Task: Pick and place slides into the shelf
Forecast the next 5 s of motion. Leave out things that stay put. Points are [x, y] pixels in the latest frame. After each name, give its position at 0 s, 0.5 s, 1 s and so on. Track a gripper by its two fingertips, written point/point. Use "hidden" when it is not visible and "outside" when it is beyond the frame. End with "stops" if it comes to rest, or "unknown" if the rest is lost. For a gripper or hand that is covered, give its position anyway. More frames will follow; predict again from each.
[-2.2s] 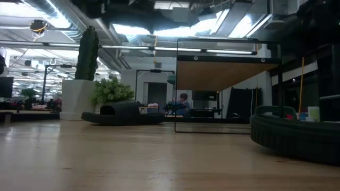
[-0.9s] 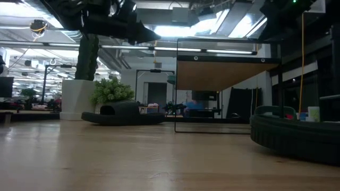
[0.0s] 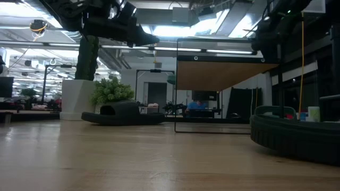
robot's right gripper: [262, 74]/[262, 74] [265, 90]/[265, 90] [264, 89]/[266, 92] [269, 96]/[273, 101] [269, 105]/[273, 110] [269, 105]/[272, 110] [270, 106]/[273, 111] [267, 112]/[270, 117] [269, 107]/[271, 113] [273, 108]/[274, 110] [275, 108]/[275, 108]

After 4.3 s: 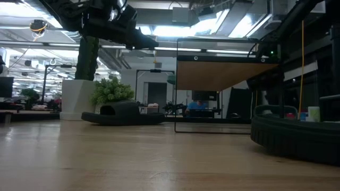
green slide sandal: [274, 118] [273, 118] [273, 118] [273, 118] [273, 118] [272, 118] [271, 117] [270, 117] [272, 116] [271, 115] [269, 103]
robot's right gripper: [271, 107]/[273, 112] [275, 108]/[275, 108] [269, 108]/[270, 110] [265, 107]/[268, 113] [266, 108]/[269, 114] [265, 110]/[268, 116] [269, 109]/[271, 115] [273, 112]/[273, 112] [270, 107]/[270, 107] [268, 102]/[269, 102] [266, 85]/[267, 85]

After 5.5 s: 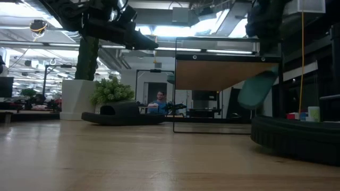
green slide sandal: [261, 82] [264, 63] [265, 55] [258, 41] [248, 27] [230, 30] [216, 39] [210, 48] [206, 56] [203, 63] [204, 66]
robot's right gripper: [262, 55]/[262, 55] [268, 41]/[268, 41] [267, 32]/[268, 32] [268, 12]/[268, 12] [256, 5]/[256, 5] [242, 6]/[242, 6] [229, 20]/[230, 21] [226, 26]/[226, 26] [221, 38]/[221, 39] [222, 50]/[223, 51] [222, 60]/[223, 60]

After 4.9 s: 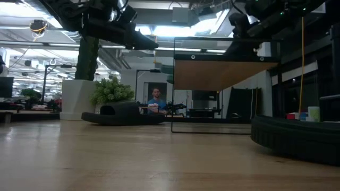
robot's right gripper: [222, 60]/[222, 60] [225, 65]/[226, 65] [225, 64]/[227, 67] [221, 54]/[224, 58] [224, 55]/[228, 59] [218, 64]/[222, 69] [219, 69]/[223, 74] [217, 69]/[221, 74] [217, 69]/[221, 74] [213, 70]/[216, 75] [214, 71]/[216, 74]

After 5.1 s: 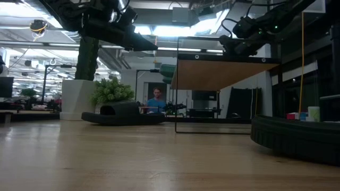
robot's right gripper: [214, 71]/[215, 73] [216, 73]/[216, 73] [219, 69]/[219, 69] [221, 71]/[221, 71] [220, 69]/[223, 72] [222, 57]/[225, 62] [218, 63]/[222, 67] [221, 67]/[224, 71] [221, 68]/[225, 72] [218, 72]/[221, 77] [216, 69]/[218, 74]

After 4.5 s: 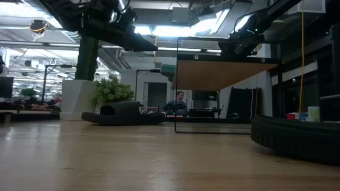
robot's right gripper: [218, 72]/[221, 77] [216, 69]/[218, 74] [216, 69]/[218, 74] [214, 71]/[217, 77] [213, 70]/[216, 76] [215, 72]/[218, 77] [214, 69]/[217, 75] [213, 67]/[216, 73] [213, 68]/[215, 72] [213, 69]/[213, 70] [212, 70]/[212, 70]

